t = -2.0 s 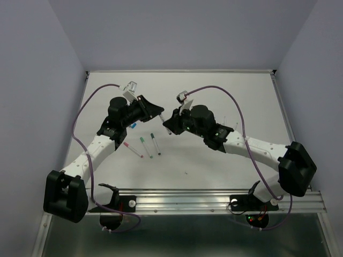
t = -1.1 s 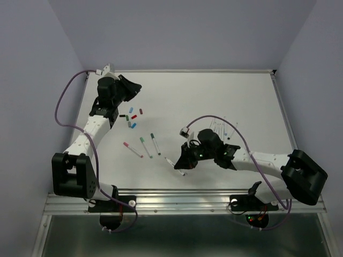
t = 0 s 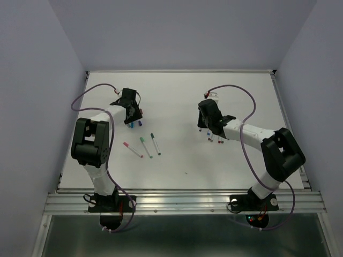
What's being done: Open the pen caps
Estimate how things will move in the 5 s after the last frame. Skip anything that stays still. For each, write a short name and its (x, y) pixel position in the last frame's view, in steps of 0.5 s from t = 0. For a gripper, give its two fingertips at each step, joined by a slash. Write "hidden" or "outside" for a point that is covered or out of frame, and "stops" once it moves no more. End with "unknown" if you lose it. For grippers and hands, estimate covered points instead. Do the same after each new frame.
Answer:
white pen with dark green end: (155, 145) (155, 145) (155, 145) (155, 145) (155, 145) (155, 145) (158, 144) (159, 143) (161, 133) (163, 124) (163, 125)
robot's left gripper: (132, 121)/(139, 118) (127, 113)/(142, 107) (125, 112)/(140, 105) (125, 112)/(140, 104) (120, 111)/(135, 103) (118, 114)/(133, 105) (118, 115)/(133, 106) (120, 115)/(135, 107) (142, 114)/(155, 108) (154, 112)/(162, 109) (157, 111)/(161, 110)
robot's right gripper: (200, 120)/(201, 120) (204, 120)/(204, 120) (204, 122)/(211, 124) (194, 115)/(211, 116) (168, 128)/(184, 122) (151, 144)/(165, 136) (155, 145)/(163, 140) (158, 143)/(159, 143) (166, 129)/(167, 128) (162, 125)/(163, 124) (161, 123)/(162, 122)

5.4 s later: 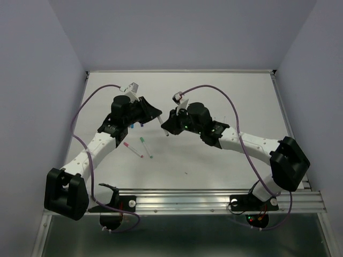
white pen with dark green end: (163, 125) (149, 104) (155, 110) (163, 117) (170, 133) (184, 138) (195, 127) (201, 122) stops
robot's left gripper: (159, 111)/(160, 111) (141, 93)/(142, 92) (148, 99)/(149, 98) (157, 104)/(159, 103) (150, 96)/(151, 95) (139, 94)/(141, 93) (136, 118)/(138, 117) (135, 121)/(138, 120) (134, 124)/(141, 121) (132, 126)/(146, 120) (135, 135)/(149, 127)
robot's right gripper: (161, 127)/(162, 127) (169, 168)/(169, 168) (165, 141)/(171, 136) (158, 119)/(160, 118) (171, 145)/(172, 145) (182, 140)/(184, 140) (198, 125)/(200, 125) (200, 125)/(202, 125) (198, 125)/(205, 126) (191, 118)/(208, 119) (194, 120)/(211, 121)

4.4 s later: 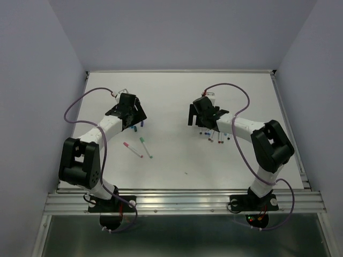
robot's left gripper: (132, 123)/(144, 117) (134, 134)/(149, 126) (135, 139)/(147, 133) (137, 142)/(146, 137) (140, 140)/(144, 138) (145, 138)/(145, 138) (149, 116)/(149, 116) (139, 134)/(155, 126) (142, 146)/(156, 141) (145, 143)/(153, 140) (146, 141)/(152, 139)
robot's right gripper: (192, 121)/(209, 122) (194, 119)/(211, 120) (198, 119)/(216, 121) (202, 119)/(220, 121) (205, 116)/(223, 119) (205, 116)/(222, 119) (183, 128)/(196, 123) (185, 129)/(199, 126) (192, 129)/(208, 127) (195, 127)/(212, 126) (197, 127)/(213, 126)

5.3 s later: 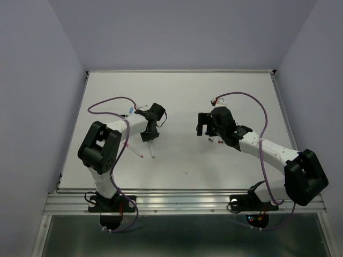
white pen with light green end: (150, 147) (152, 144) (158, 130) (165, 126) (165, 125) (167, 125) (172, 129) (179, 154) (191, 142) (204, 132) (205, 127)
robot's left gripper: (147, 140)/(152, 138) (149, 139)/(150, 138) (154, 117)/(156, 116) (160, 115)/(162, 114) (160, 114)/(161, 113) (160, 114)/(162, 113) (166, 115)/(167, 114) (145, 103)/(147, 102) (142, 117)/(143, 116) (136, 129)/(138, 128) (135, 131)/(141, 128)
robot's right gripper: (197, 128)/(214, 126) (197, 127)/(214, 126) (182, 137)/(194, 130) (160, 131)/(172, 123) (158, 129)/(167, 124) (161, 125)/(162, 125) (169, 127)/(169, 127) (175, 155)/(176, 155) (190, 140)/(191, 140) (203, 131)/(204, 131) (205, 126)/(207, 127)

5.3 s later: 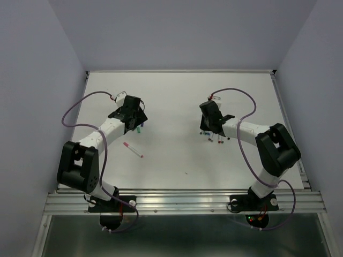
white pen with pink end: (133, 150) (133, 150) (133, 150) (133, 150) (133, 150) (133, 150) (133, 150) (140, 144) (151, 135) (157, 132) (166, 132)
pink pen cap: (126, 144) (126, 144) (126, 144) (126, 144) (126, 144) hidden hidden hidden hidden hidden (161, 123)
robot's left gripper: (132, 125)/(143, 118) (127, 125)/(141, 116) (126, 125)/(141, 116) (119, 146)/(133, 136) (120, 147)/(130, 138) (122, 147)/(129, 142) (126, 143)/(128, 142) (133, 136)/(135, 134) (147, 125)/(149, 124) (150, 122)/(152, 121) (153, 120)/(154, 119)
robot's right gripper: (204, 124)/(205, 125) (202, 124)/(207, 125) (195, 121)/(211, 122) (192, 123)/(209, 123) (194, 124)/(211, 123) (197, 123)/(213, 123) (198, 122)/(215, 122) (190, 130)/(204, 127) (162, 144)/(172, 136) (151, 138)/(158, 133) (158, 136)/(159, 135)

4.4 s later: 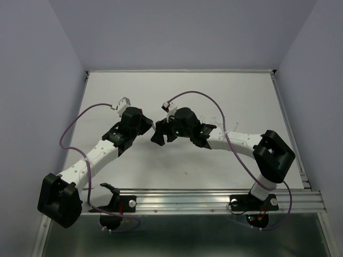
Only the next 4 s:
white pen with pink end: (156, 132) (164, 132) (170, 146) (185, 149) (204, 135) (211, 130) (211, 128) (207, 128) (205, 128)
pink pen cap: hidden (161, 123) hidden hidden (137, 134) stops
robot's left gripper: (150, 122)/(151, 121) (151, 120)/(152, 119) (137, 106)/(138, 105) (135, 109)/(136, 108) (134, 128)/(135, 127) (134, 135)/(137, 133) (127, 136)/(142, 129) (126, 125)/(141, 116) (126, 125)/(141, 117)
robot's right gripper: (150, 140)/(160, 133) (156, 136)/(157, 135) (164, 164)/(165, 163) (177, 156)/(178, 156) (196, 136)/(198, 136) (205, 127)/(207, 127) (206, 126)/(208, 127) (203, 128)/(207, 129) (200, 122)/(211, 126)

